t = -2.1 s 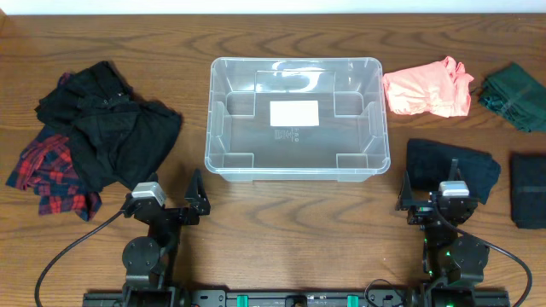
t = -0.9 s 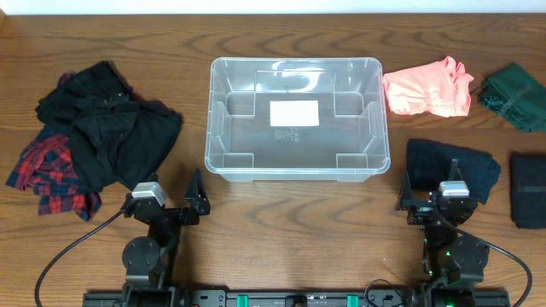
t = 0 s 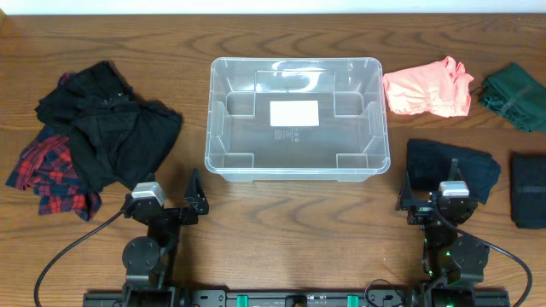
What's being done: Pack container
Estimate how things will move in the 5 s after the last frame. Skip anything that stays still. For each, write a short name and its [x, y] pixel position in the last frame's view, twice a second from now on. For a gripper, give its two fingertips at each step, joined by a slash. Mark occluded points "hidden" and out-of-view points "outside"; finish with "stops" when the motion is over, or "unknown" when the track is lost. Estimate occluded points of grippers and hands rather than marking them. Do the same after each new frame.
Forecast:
black garment: [109, 126] [109, 126] [109, 126] [109, 126] [109, 126] [109, 126] [109, 126] [108, 125] [112, 95] [157, 79] [246, 84]
robot's left gripper: [154, 175]/[194, 170] [127, 174]/[170, 161] [142, 147]/[184, 136] [139, 125]/[180, 114] [141, 134]/[180, 125] [146, 139]/[183, 130] [153, 132]/[155, 131] [139, 122]/[141, 122] [108, 92]/[110, 91] [179, 79]/[181, 79] [263, 81]/[266, 82]

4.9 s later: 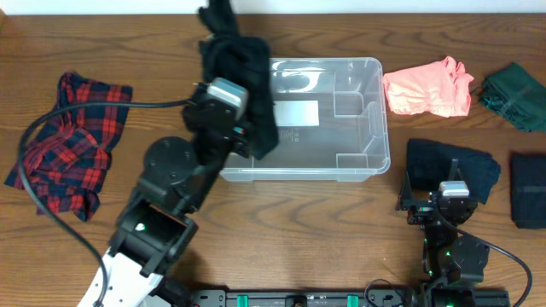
black garment: [241, 83] [262, 87] [258, 84] [260, 90] [270, 103] [280, 116] [294, 114] stops
robot's left gripper: [248, 80]/[250, 82] [280, 84]/[282, 85] [267, 92]/[269, 92] [285, 95]/[288, 94] [300, 101]/[303, 100] [276, 101]/[313, 93] [267, 103]/[320, 92] [227, 118]/[277, 124] [91, 134]/[140, 116] [101, 131]/[141, 132] [93, 143]/[129, 148]

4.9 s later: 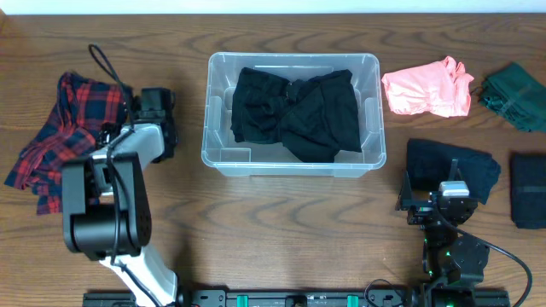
red plaid shirt: [71, 147] [68, 146] [55, 147] [67, 134] [77, 81] [229, 58] [290, 92] [292, 101] [296, 111] [299, 117] [299, 117]
robot's left gripper: [97, 143]/[133, 149] [70, 144]/[107, 145] [77, 151]/[87, 151] [88, 136]/[89, 136] [66, 79]/[68, 78] [211, 53]/[211, 54] [280, 67]/[280, 68] [282, 66]/[299, 88] [297, 80]/[320, 104] [293, 104]/[326, 124] [268, 67]/[312, 88]

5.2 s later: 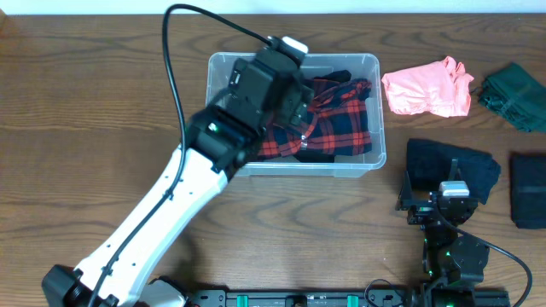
robot's left gripper: [255, 68]/[299, 87] [271, 82]/[307, 99] [274, 96]/[307, 111] [260, 79]/[299, 95] [166, 74]/[215, 78] [98, 99]/[145, 87] stops
robot's right gripper: [406, 171]/[455, 170] [406, 171]/[455, 170] [406, 171]/[455, 170] [406, 171]/[455, 170] [406, 171]/[455, 170] [408, 170]/[458, 170] [415, 161]/[464, 164] [426, 92]/[478, 96] [441, 73]/[485, 82] [437, 87]/[472, 99] [435, 93]/[469, 104]

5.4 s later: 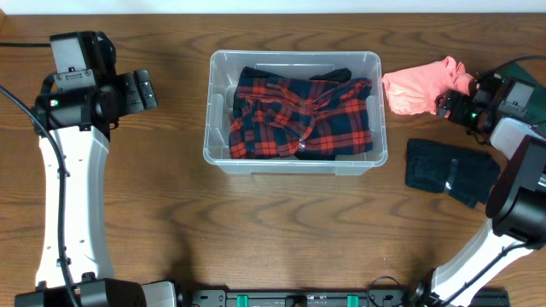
pink garment: [429, 88] [428, 84] [427, 81] [371, 69] [314, 57] [258, 45] [255, 58] [253, 71] [252, 80] stops
robot's right gripper: [438, 98]/[469, 110] [447, 97]/[448, 98] [447, 81]/[447, 81] [451, 30]/[451, 30] [338, 43]/[338, 43] [259, 47]/[259, 47] [252, 58]/[252, 58] [231, 62]/[268, 62] [239, 94]/[276, 71] [238, 66]/[274, 39] [234, 89]/[265, 67]

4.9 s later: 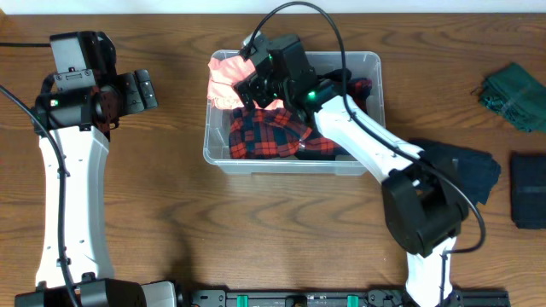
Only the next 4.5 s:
robot's right gripper: [234, 86]/[265, 63] [235, 94]/[265, 72] [236, 89]/[268, 67] [331, 60]/[381, 53] [431, 92]/[476, 114] [443, 145]/[478, 173] [436, 163]/[467, 187] [449, 154]/[479, 180] [465, 157]/[493, 185] [463, 168]/[487, 196]

